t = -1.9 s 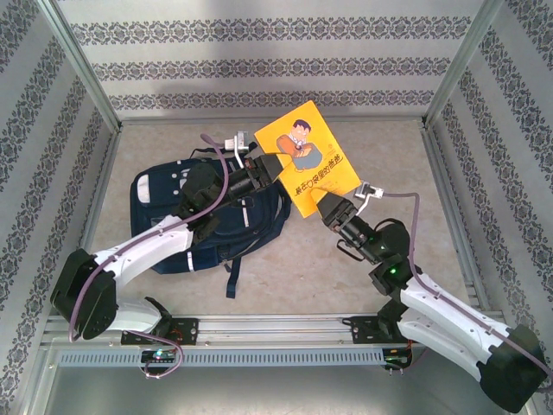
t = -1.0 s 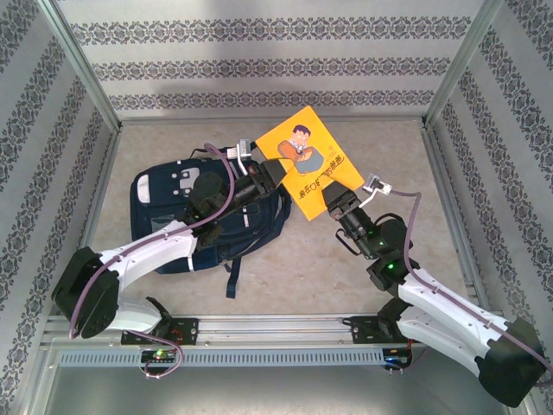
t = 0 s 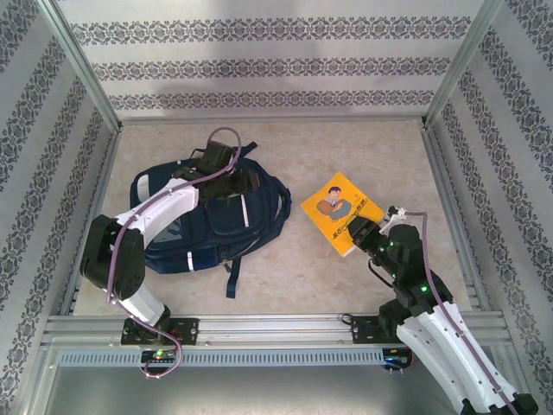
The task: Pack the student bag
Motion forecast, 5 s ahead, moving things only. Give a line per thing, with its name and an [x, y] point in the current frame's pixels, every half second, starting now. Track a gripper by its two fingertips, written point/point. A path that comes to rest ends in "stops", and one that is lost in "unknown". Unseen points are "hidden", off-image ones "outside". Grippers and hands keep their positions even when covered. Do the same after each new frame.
yellow picture book: [342, 214] [341, 215] [346, 222] [354, 218] [360, 229] [350, 233] [321, 227] [300, 223] hidden hidden hidden
navy blue backpack: [208, 214] [210, 213] [221, 213] [255, 215] [258, 214] [266, 217] [277, 223] [279, 222] [277, 217] [265, 207] [255, 205]
robot's left gripper: [238, 189]/[254, 184] [249, 192]/[257, 190] [259, 186]/[260, 186] [277, 186]/[278, 186] [266, 182]/[266, 182] [272, 179]/[272, 179] [278, 178]/[278, 178] [282, 176]/[283, 176] [281, 175]/[282, 175] [271, 169]/[271, 169] [271, 166]/[271, 166]
robot's right gripper: [350, 219]/[353, 221] [349, 220]/[352, 222] [354, 227]/[358, 229] [365, 223]/[368, 224] [383, 237]/[386, 237] [354, 244]/[356, 245] [334, 230]/[335, 232] [296, 225]/[299, 227] [273, 198]/[293, 206] [323, 206]/[344, 211] [324, 220]/[342, 221]

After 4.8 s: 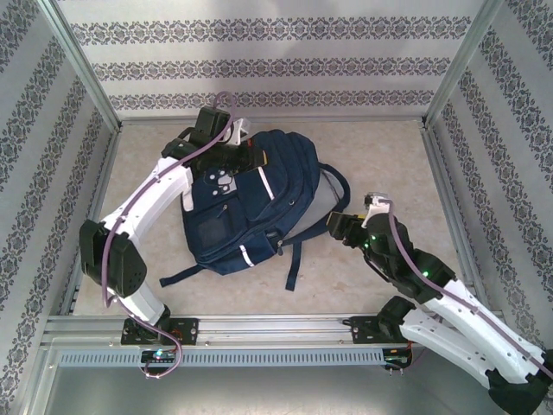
navy blue backpack: [257, 201] [250, 210] [245, 214] stops
robot's left gripper: [265, 162]/[265, 162] [278, 183]/[278, 183] [273, 179]/[273, 179] stops
robot's right gripper: [333, 215]/[352, 217] [295, 242]/[306, 240] [261, 259]/[274, 253] [269, 265]/[280, 259] [269, 259]/[276, 255] [288, 253]/[288, 253] [272, 259]/[283, 255] [271, 257]/[279, 254] [282, 248]/[284, 248] [282, 248]/[284, 247] [287, 241]/[290, 240]

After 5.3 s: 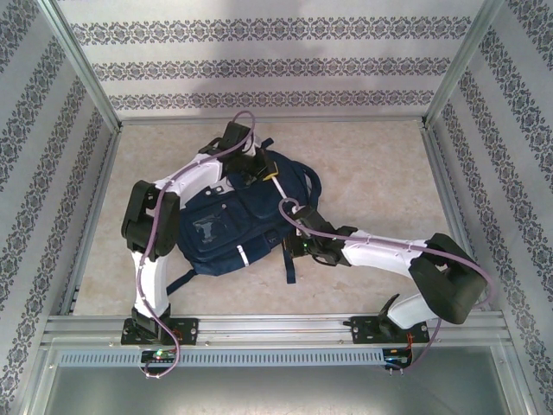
navy blue backpack: [244, 211] [262, 201] [255, 193] [253, 190] [252, 190] [261, 188] [273, 186] [284, 183] [294, 182] stops
robot's left gripper: [276, 173]/[276, 173] [279, 185]/[292, 180] [217, 233]/[230, 218] [219, 239]/[228, 223] [224, 229]/[225, 227] [223, 227]/[224, 226] [226, 221]/[227, 219] [236, 210]/[237, 209] [233, 216]/[245, 205] [264, 224]/[268, 220] [265, 220]/[266, 218]
robot's right gripper: [288, 242]/[291, 242] [276, 252]/[279, 252] [258, 247]/[261, 247] [248, 247]/[251, 247] [253, 250]/[256, 250] [268, 250]/[271, 249] [283, 243]/[285, 243] [287, 247]/[288, 246] [279, 247]/[280, 247] stops

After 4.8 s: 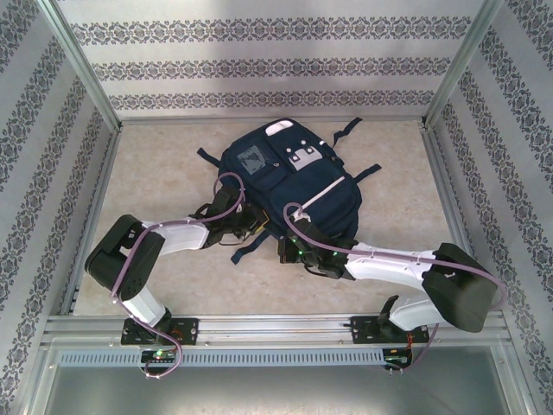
navy blue backpack: [292, 182] [292, 183] [291, 184] [288, 186] [282, 187] [275, 189] stops
robot's left gripper: [265, 221]/[267, 219] [264, 219]/[266, 218] [261, 218]/[262, 217] [256, 219]/[257, 218] [229, 214]/[241, 201] [219, 241]/[230, 225] [232, 238]/[239, 228] [238, 232]/[238, 232] [235, 231]/[235, 231] [231, 229]/[232, 229] [210, 221]/[222, 207]
robot's right gripper: [280, 246]/[282, 246] [289, 247]/[290, 247] [297, 247]/[299, 247] [303, 251]/[304, 251] [287, 251]/[289, 251] [255, 247]/[256, 247] [253, 248]/[254, 248] [254, 250]/[255, 250] [262, 251]/[264, 250] [285, 249]/[286, 249] [264, 253]/[265, 253]

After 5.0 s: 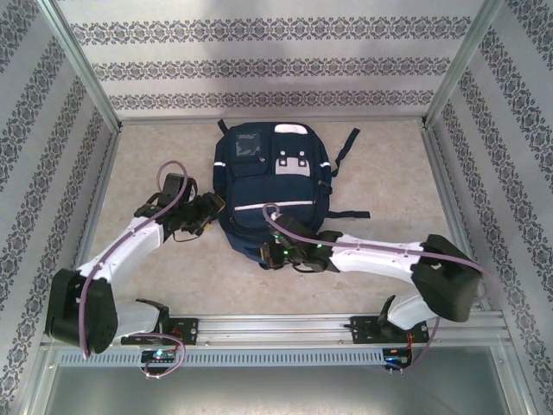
robot's left gripper: [211, 221]/[222, 207] [205, 242]/[217, 223] [217, 237]/[220, 232] [215, 232]/[216, 230] [212, 230]/[213, 229] [209, 228]/[210, 226] [208, 227]/[209, 226] [208, 227]/[208, 226] [208, 228]/[209, 227] [208, 229]/[209, 227] [237, 247]/[238, 246]
robot's right gripper: [265, 253]/[266, 253] [234, 247]/[236, 247] [235, 249]/[236, 249] [247, 251]/[249, 251] [260, 251]/[261, 251] [273, 249]/[274, 249] [285, 245]/[287, 245] [298, 238]/[299, 238] [307, 232]/[308, 232] [305, 226]/[318, 228] [332, 220]/[349, 223]

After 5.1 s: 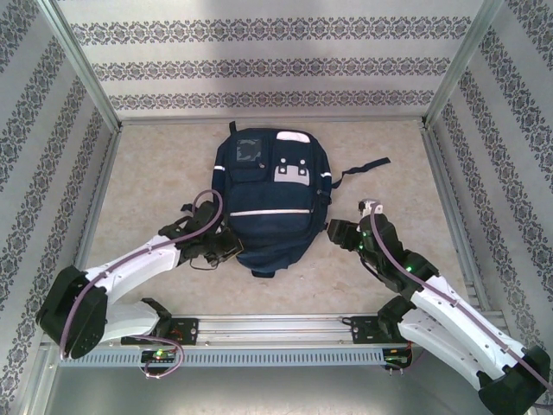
robot's left gripper: [239, 251]/[240, 250] [228, 262]/[252, 254] [207, 203]/[239, 207] [171, 208]/[202, 210] [159, 208]/[189, 208] [153, 202]/[184, 199] [165, 199]/[194, 199] [167, 190]/[196, 191] stops
robot's right gripper: [333, 222]/[351, 225] [335, 224]/[364, 228] [350, 208]/[382, 211] [326, 208]/[358, 197] [346, 207]/[380, 201] [382, 207]/[413, 215] [375, 202]/[404, 208] [357, 180]/[386, 180] [353, 192]/[381, 190] [357, 188]/[386, 188] [357, 188]/[386, 188]

